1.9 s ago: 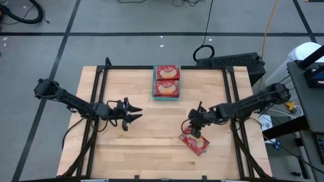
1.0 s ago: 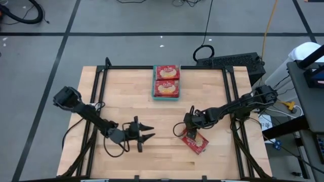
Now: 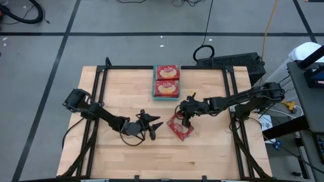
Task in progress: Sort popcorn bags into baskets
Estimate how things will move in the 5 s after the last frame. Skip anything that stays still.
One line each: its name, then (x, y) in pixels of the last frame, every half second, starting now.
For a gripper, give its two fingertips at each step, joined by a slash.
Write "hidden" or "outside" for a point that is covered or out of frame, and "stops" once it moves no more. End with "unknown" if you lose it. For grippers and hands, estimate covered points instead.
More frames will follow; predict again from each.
red popcorn bag: (180, 126) (177, 118) (173, 110) (169, 113) (165, 116) (162, 116) (164, 102) (165, 92) (166, 88) (165, 89) (163, 89)
robot's left gripper: (160, 117)/(163, 122) (166, 113)/(171, 122) (171, 110)/(174, 115) (168, 115)/(168, 116) (160, 116)/(160, 117) (159, 116)/(159, 117) (147, 104)/(151, 110) (149, 105)/(153, 110) (156, 95)/(160, 101) (158, 90)/(159, 97) (157, 91)/(157, 92)
robot's right gripper: (177, 114)/(177, 114) (177, 107)/(177, 107) (176, 103)/(176, 103) (179, 111)/(179, 109) (165, 117)/(166, 108) (164, 117)/(163, 115) (169, 105)/(169, 105) (170, 91)/(170, 90) (170, 88)/(170, 87) (170, 90)/(170, 89) (169, 94)/(169, 91)

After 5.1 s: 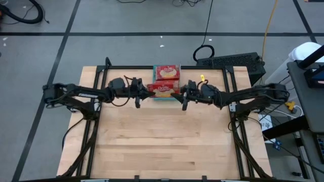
red popcorn bag: (163, 89) (164, 86) (165, 83) (166, 84) (166, 84) (167, 84) (167, 84) (166, 85) (166, 88) stops
robot's left gripper: (156, 92)/(156, 93) (154, 94)/(154, 95) (151, 88)/(153, 94) (148, 97)/(151, 103) (150, 101)/(151, 106) (150, 104)/(151, 110) (150, 102)/(152, 108) (150, 103)/(152, 110) (150, 104)/(152, 110) (148, 99)/(149, 104) (144, 103)/(144, 103)
robot's right gripper: (170, 94)/(171, 90) (170, 92)/(171, 89) (174, 81)/(174, 81) (171, 82)/(172, 82) (171, 84)/(171, 83) (174, 83)/(177, 81) (172, 80)/(174, 78) (167, 85)/(167, 85) (165, 89)/(165, 89) (171, 92)/(171, 92) (185, 100)/(185, 100)

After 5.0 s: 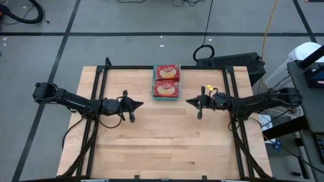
robot's left gripper: (144, 103)/(144, 103) (141, 105)/(141, 105) (141, 109)/(141, 109) (136, 109)/(136, 110) (135, 112)/(135, 112) (134, 113)/(134, 113) (132, 113)/(132, 113) (128, 110)/(128, 110) stops
robot's right gripper: (185, 100)/(185, 100) (193, 105)/(193, 105) (196, 108)/(196, 108) (200, 108)/(200, 108) (203, 107)/(203, 107) stops

